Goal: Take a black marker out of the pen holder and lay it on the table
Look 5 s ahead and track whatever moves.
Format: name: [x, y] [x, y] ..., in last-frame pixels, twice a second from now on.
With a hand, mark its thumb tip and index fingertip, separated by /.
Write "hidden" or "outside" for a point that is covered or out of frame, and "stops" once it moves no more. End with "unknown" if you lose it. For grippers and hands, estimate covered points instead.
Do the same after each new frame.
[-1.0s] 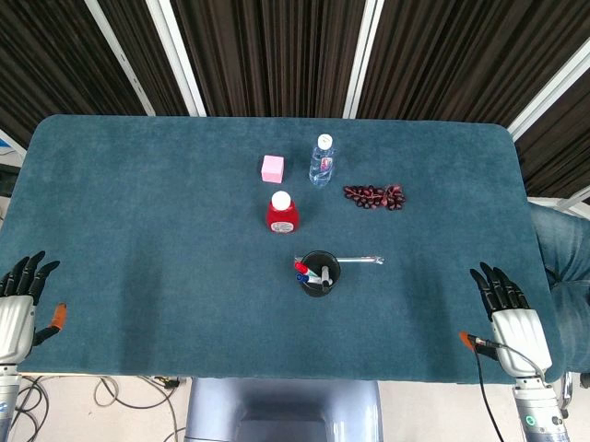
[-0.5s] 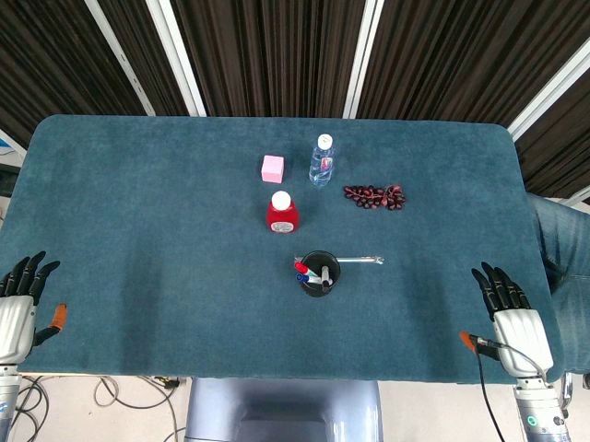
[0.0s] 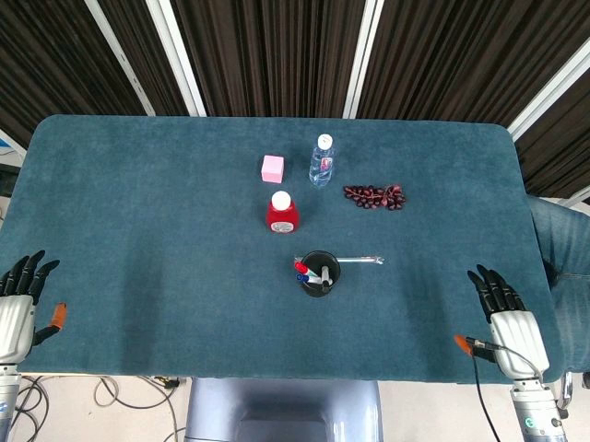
black-capped white marker: [325, 277] [325, 277] [325, 277] [325, 277] [325, 277] [325, 277] [325, 277] [325, 278] [326, 278] [327, 275] [335, 266]
right robot hand: [455, 336]/[468, 272] [425, 332]/[435, 265] [381, 324]/[385, 263] [354, 308]/[354, 271] [335, 306]/[336, 271] [324, 301]/[323, 275] [321, 296]/[320, 276] [324, 294]/[324, 279] [326, 292]/[325, 280] [328, 288]/[328, 276] [338, 276]/[337, 267]

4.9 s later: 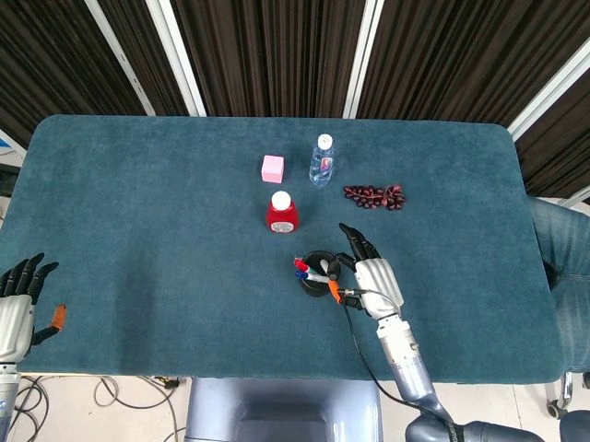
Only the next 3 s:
black-capped white marker: [328, 270] [360, 249] [385, 240] [388, 255] [401, 273] stops
right robot hand: [331, 281]/[330, 271] [364, 258]/[363, 250] [386, 247]/[386, 237] [385, 265]/[390, 231] [400, 283]/[411, 218] [446, 315]/[454, 250] [458, 338]/[466, 276]

